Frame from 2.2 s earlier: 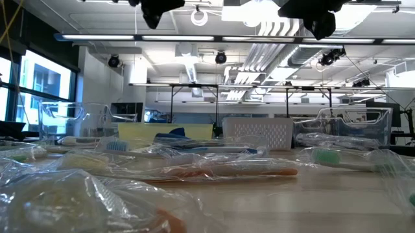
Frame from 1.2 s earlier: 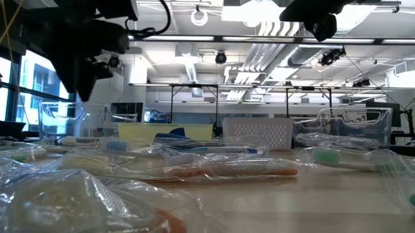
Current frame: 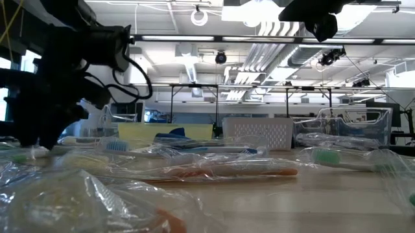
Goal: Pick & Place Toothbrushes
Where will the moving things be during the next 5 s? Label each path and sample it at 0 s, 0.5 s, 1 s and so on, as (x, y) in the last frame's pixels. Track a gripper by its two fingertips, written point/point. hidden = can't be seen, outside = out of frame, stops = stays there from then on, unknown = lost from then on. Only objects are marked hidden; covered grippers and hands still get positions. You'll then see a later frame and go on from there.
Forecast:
wrapped green and white toothbrush: (40, 149) (44, 148) (44, 148) (44, 148) (44, 148) (44, 148) (44, 148) (44, 148) (44, 148) (45, 147) (66, 126)
robot's left gripper: (42, 150)/(25, 148) (72, 140)/(62, 133) (81, 114)/(70, 108) (63, 135)/(52, 129) (54, 150)/(44, 146) (56, 152)/(47, 149) (56, 152)/(47, 149) (56, 154)/(46, 152) (47, 158)/(33, 158) (44, 159)/(41, 159) (73, 134)/(72, 133)

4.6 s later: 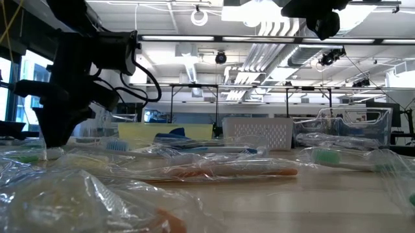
wrapped green and white toothbrush: (45, 146) (71, 121) hidden hidden hidden hidden (235, 1) (242, 2) (248, 2) (251, 2) (254, 3)
robot's left gripper: (44, 158)/(43, 158) (90, 123)/(89, 122) (181, 35)/(181, 34) outside outside outside outside outside outside outside outside
robot's right gripper: (283, 13)/(283, 13) (284, 12)/(284, 12) outside outside outside outside outside outside outside outside outside

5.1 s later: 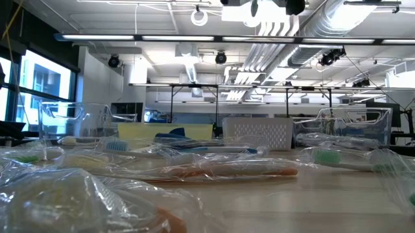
wrapped green and white toothbrush: (254, 3) (254, 3) (254, 3) (254, 3) (256, 5) (250, 20) (245, 60) (247, 100) (252, 117) (255, 134) hidden
robot's right gripper: outside outside outside outside outside (249, 9)/(250, 9) (240, 66)/(240, 66) (247, 104)/(247, 104) (251, 115)/(252, 114) (248, 109)/(252, 107) (236, 47)/(237, 48)

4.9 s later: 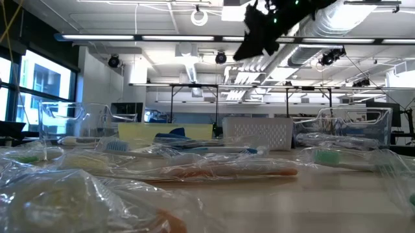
robot's left gripper: outside outside outside (78, 63)/(82, 51) (55, 75)/(60, 70) (56, 81)/(59, 78) (49, 80)/(52, 73) (57, 78)/(61, 70) (50, 74)/(57, 65) (28, 96)/(39, 94) outside
robot's right gripper: (237, 59)/(238, 60) (229, 16)/(229, 16) outside outside outside outside outside outside outside outside outside

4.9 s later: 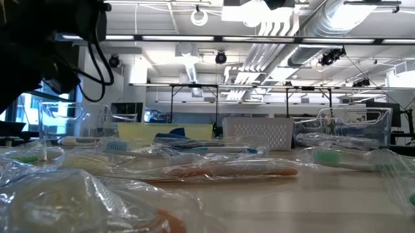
wrapped green and white toothbrush: (12, 151) (12, 151) (12, 151) (13, 151) (26, 140) (56, 114) (113, 34) hidden hidden (211, 1) (211, 1)
robot's left gripper: outside outside outside outside (14, 150)/(14, 149) (63, 113)/(63, 113) (127, 33)/(127, 32) outside outside outside outside

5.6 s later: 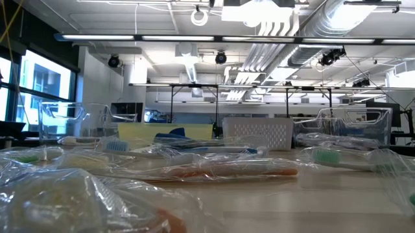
wrapped green and white toothbrush: (211, 1) (215, 1) (218, 1) (219, 1) (228, 2) (241, 14) (238, 54) (243, 81) (248, 103) (251, 113) (254, 119)
robot's right gripper: outside outside outside outside outside outside (230, 45)/(231, 46) (234, 78)/(234, 78) (239, 101)/(240, 101) (247, 112)/(247, 112) (253, 117)/(253, 117)

